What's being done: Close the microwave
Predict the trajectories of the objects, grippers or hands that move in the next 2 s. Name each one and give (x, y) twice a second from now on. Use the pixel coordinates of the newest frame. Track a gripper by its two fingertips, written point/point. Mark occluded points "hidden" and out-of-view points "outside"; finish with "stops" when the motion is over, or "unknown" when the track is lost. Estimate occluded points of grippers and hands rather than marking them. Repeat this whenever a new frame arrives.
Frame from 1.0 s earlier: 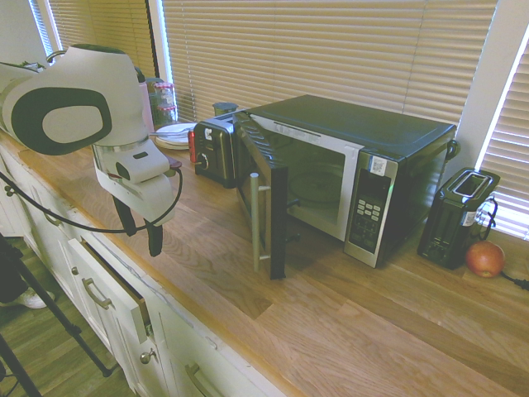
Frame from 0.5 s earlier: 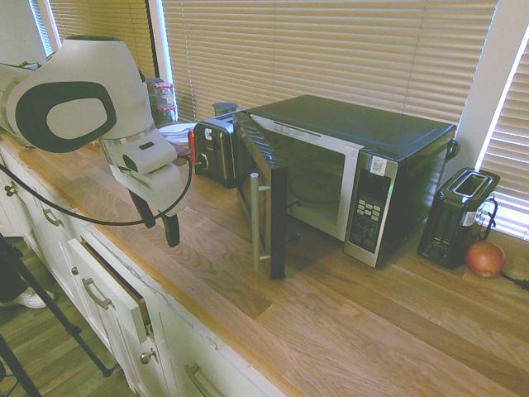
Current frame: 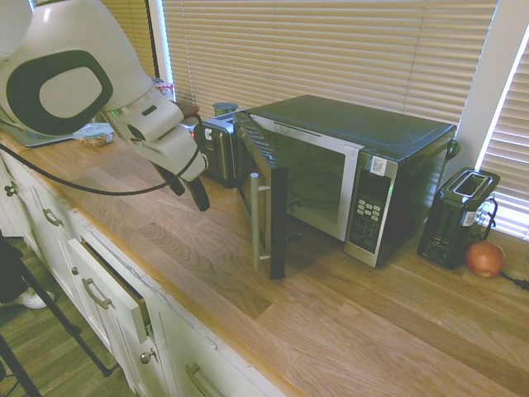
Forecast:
microwave door: (257, 188) (257, 188) (280, 184) (291, 178) (292, 177)
gripper: (207, 203)/(186, 190) (254, 174)/(232, 163) (291, 167)/(267, 156) (315, 158)/(290, 149) (284, 173)/(261, 163)

